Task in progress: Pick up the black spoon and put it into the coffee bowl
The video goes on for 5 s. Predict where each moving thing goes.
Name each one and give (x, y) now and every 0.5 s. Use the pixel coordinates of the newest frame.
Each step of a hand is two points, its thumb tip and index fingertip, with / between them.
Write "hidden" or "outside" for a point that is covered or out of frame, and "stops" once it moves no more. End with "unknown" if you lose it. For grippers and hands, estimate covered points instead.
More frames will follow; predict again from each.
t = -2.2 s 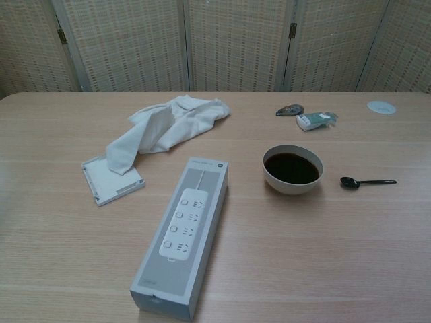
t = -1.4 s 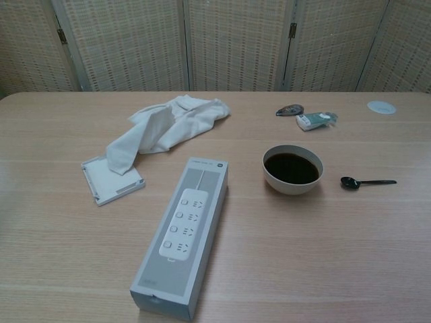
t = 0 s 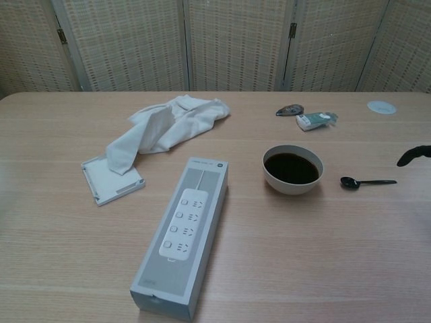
black plastic spoon: (364, 182) (364, 182) (359, 182) (354, 189) (354, 200) (359, 203) stops
black and silver robot hand: (430, 174)/(399, 165) (400, 181)/(367, 175) (379, 186)/(348, 182) (384, 192)/(352, 189) (406, 190)/(373, 187) (400, 194)/(365, 173) (382, 214)/(352, 178) (365, 215)/(344, 195) (357, 214)/(345, 202) (356, 216)/(346, 204) (355, 219)/(344, 208)

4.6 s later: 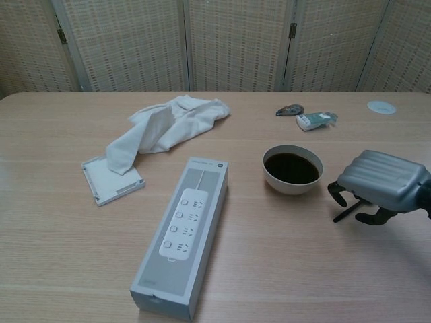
black plastic spoon: (359, 203) (359, 203) (360, 205) (362, 209) (360, 205) (364, 199) (345, 156) (296, 147) (273, 148) (279, 157) (286, 153)
black and silver robot hand: (356, 217)/(345, 205) (354, 219)/(343, 209) (355, 219)/(347, 213) (358, 219)/(354, 215) (354, 216)/(351, 213) (359, 207)/(356, 202) (339, 157)/(336, 150) (292, 141)/(290, 136) (270, 140)/(269, 135) (277, 150)/(276, 145) (284, 147)/(284, 142)

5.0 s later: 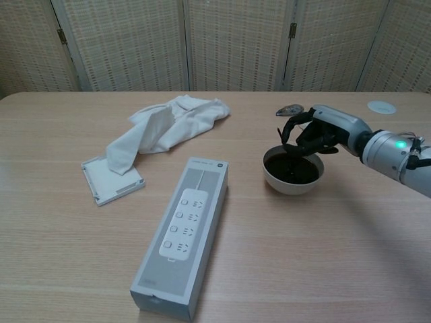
black plastic spoon: (286, 153) (271, 159) (289, 159) (282, 160) (285, 159) (286, 160) (284, 162) (287, 163) (283, 164) (295, 170) (292, 174)
black and silver robot hand: (284, 147)/(284, 142) (266, 153)/(265, 149) (286, 155)/(285, 150) (279, 156)/(277, 151) (281, 155)/(279, 150) (280, 155)/(278, 151) (276, 158)/(274, 154) (280, 158)/(278, 154) (275, 160)/(273, 156) (293, 167)/(287, 151) (327, 160)/(311, 126)

